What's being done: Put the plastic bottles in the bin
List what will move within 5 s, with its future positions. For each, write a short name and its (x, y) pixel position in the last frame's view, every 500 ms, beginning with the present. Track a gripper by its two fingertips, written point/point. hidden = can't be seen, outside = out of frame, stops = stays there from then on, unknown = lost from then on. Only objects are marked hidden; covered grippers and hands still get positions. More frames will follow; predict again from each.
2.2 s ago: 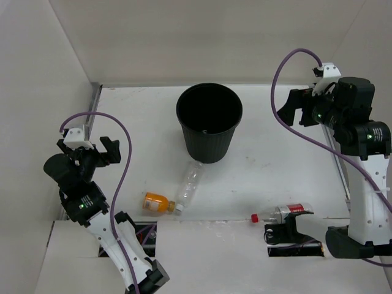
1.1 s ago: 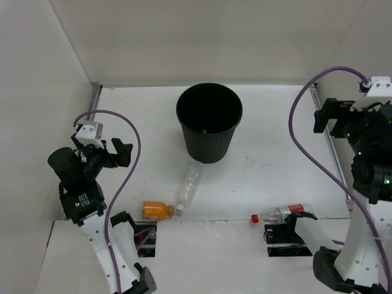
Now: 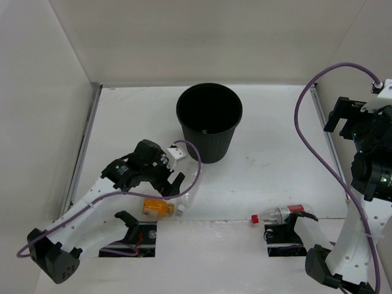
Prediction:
orange bottle: (157, 208) (158, 206) (158, 209) (159, 210) (172, 199) (196, 142) (211, 111) (210, 130) (207, 136) hidden hidden
clear bottle with white cap: (190, 186) (190, 186) (190, 186) (190, 186) (193, 186) (187, 190) (181, 193) (182, 197) stops
robot's left gripper: (166, 176)/(179, 193) (170, 190)/(168, 214) (166, 195)/(158, 217) (164, 200)/(158, 215) (177, 196)/(173, 210) (202, 146)/(202, 165) (216, 89)/(220, 103) (202, 72)/(214, 93) (45, 39)/(88, 42) (10, 83)/(57, 78) (34, 94)/(78, 95)
robot's right gripper: (332, 112)/(366, 117) (340, 111)/(376, 117) (350, 114)/outside (360, 110)/outside (350, 103)/outside (340, 96)/(377, 98) (340, 96)/(378, 99) (311, 120)/(343, 114) (251, 161)/(266, 141) (208, 203)/(200, 178) (191, 209)/(176, 191)

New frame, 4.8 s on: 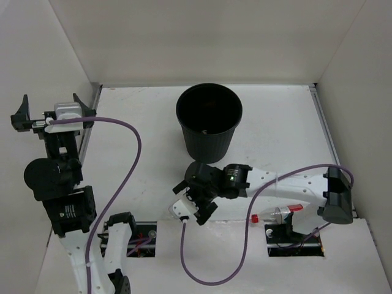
clear bottle with white cap: (183, 200) (181, 200) (171, 197) (151, 130) (177, 104) (198, 114) (210, 121) stops
robot's left gripper: (29, 92)/(73, 91) (42, 92)/(86, 96) (44, 96)/(87, 99) (11, 119)/(55, 106) (35, 117)/(76, 110) (66, 112)/(102, 115) (135, 123)/(155, 142) (219, 172)/(221, 197) (257, 181)/(262, 204) (267, 187)/(273, 209) (265, 208)/(270, 229)
robot's right gripper: (199, 209)/(183, 190) (189, 211)/(174, 195) (174, 200)/(169, 193) (148, 138)/(147, 122) (187, 92)/(193, 78) (192, 90)/(207, 66) (350, 51)/outside (350, 108)/(391, 110) (348, 110)/(389, 113) (369, 95)/outside (374, 83)/outside

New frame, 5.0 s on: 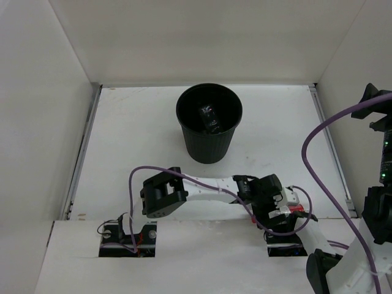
clear bottle with red label: (283, 214) (285, 213) (282, 189) (284, 151) (276, 97) (227, 100) (207, 115) (206, 126) (196, 127) stops
robot's left gripper: (265, 208)/(270, 229) (270, 217)/(272, 222) (253, 178)/(256, 185) (262, 156)/(265, 165) (253, 109)/(258, 118) (209, 109)/(214, 116) (200, 101)/(212, 121) (145, 54)/(169, 70) (47, 60)/(87, 63) (56, 83)/(90, 83) (53, 97)/(86, 96)
robot's right gripper: (374, 83)/outside (375, 84)/outside (372, 82)/outside (365, 65)/outside (363, 59)/outside (372, 51)/outside (369, 50)/outside (346, 62)/(387, 61) (316, 77)/(348, 75) (270, 88)/(296, 80) (255, 93)/(279, 84)

